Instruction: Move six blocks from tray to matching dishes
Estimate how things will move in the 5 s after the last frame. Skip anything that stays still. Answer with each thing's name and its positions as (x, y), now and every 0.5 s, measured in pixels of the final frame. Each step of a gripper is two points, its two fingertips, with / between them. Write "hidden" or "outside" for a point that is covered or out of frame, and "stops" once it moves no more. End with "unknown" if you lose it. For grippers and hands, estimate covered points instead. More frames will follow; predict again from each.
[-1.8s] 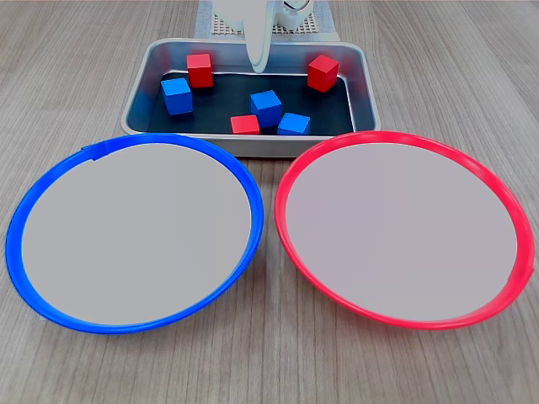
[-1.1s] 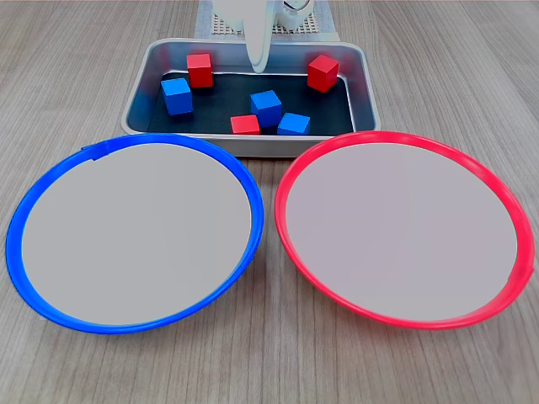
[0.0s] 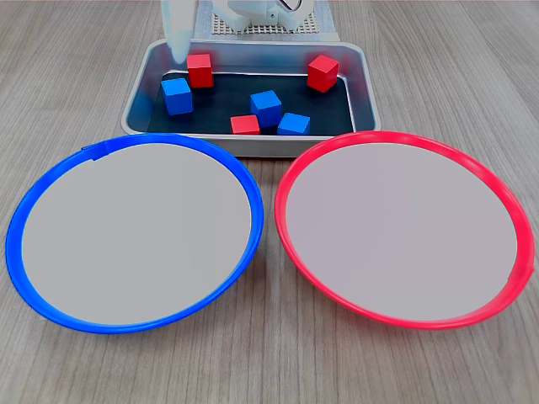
blue cube: (177, 96) (177, 96) (179, 88) (171, 216) (155, 259) (146, 268) stops
red cube: (245, 130) (245, 130) (245, 130) (245, 130) (245, 130) (245, 130) (236, 111) (222, 79) stops
white robot gripper: (180, 62)/(179, 61) (167, 81)/(191, 101) (171, 82)/(179, 97) (164, 138)/(163, 170) (199, 120)/(222, 141) (218, 106)/(264, 113) (209, 126)/(257, 128) (211, 123)/(259, 125) (220, 53)/(267, 60) (247, 90)/(292, 98) (237, 103)/(280, 111)

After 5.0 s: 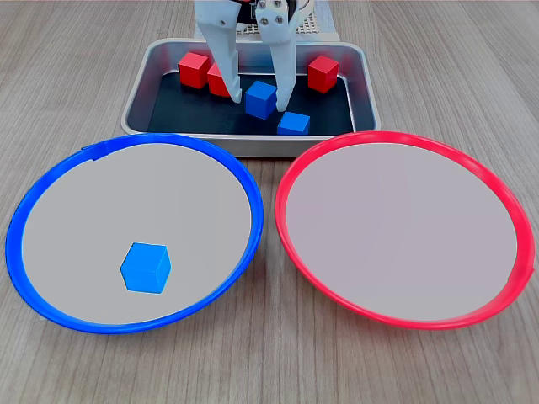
blue cube: (146, 268) (146, 268) (146, 268) (136, 280) (136, 280) (136, 280) (136, 280) (135, 281) (130, 284) stops
blue cube: (261, 99) (248, 93) (146, 157) (142, 242) (142, 242) (142, 242) (142, 242) (138, 243) (120, 247) stops
blue cube: (293, 129) (293, 129) (293, 129) (293, 129) (314, 138) (336, 148) (345, 154) (287, 164) (175, 241) (173, 250) (173, 250)
white robot gripper: (237, 103)/(280, 111) (233, 96)/(261, 106) (148, 157)/(141, 176) (233, 96)/(245, 98) (270, 114)/(288, 125) (306, 131)/(332, 151) (328, 143)/(357, 170) (274, 137)/(296, 164) (183, 128)/(209, 147) (264, 48)/(273, 52) (285, 63)/(312, 72)

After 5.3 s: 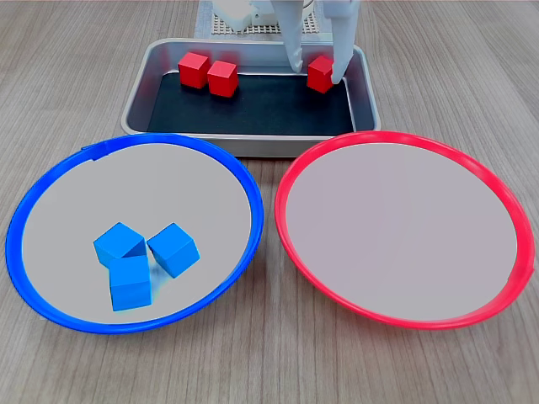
red cube: (222, 79) (222, 79) (222, 79) (222, 79) (222, 79) (218, 78) (320, 120) (381, 214) (389, 235) stops
red cube: (322, 74) (306, 99) (346, 182) (398, 255) (408, 269) stops
white robot gripper: (298, 72)/(335, 83) (290, 91)/(309, 114) (267, 99)/(278, 119) (211, 49)/(218, 54) (201, 57)/(228, 67) (202, 71)/(229, 81) (304, 109)/(329, 126) (332, 133)/(373, 147) (220, 53)/(238, 59) (164, 44)/(197, 54) (168, 56)/(207, 67)

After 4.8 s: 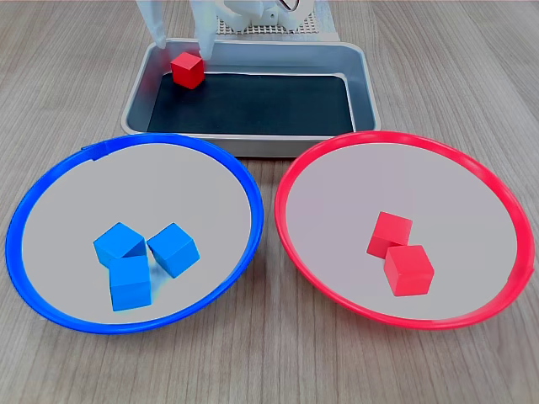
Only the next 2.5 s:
red cube: (188, 71) (196, 74) (327, 134) (415, 213) (416, 226) (416, 226)
red cube: (389, 235) (389, 235) (389, 235) (379, 237) stops
white robot gripper: (162, 48)/(206, 60) (177, 67)/(208, 78) (306, 129)/(344, 148) (362, 155)/(424, 167) (291, 77)/(303, 74) (277, 69)/(275, 62)

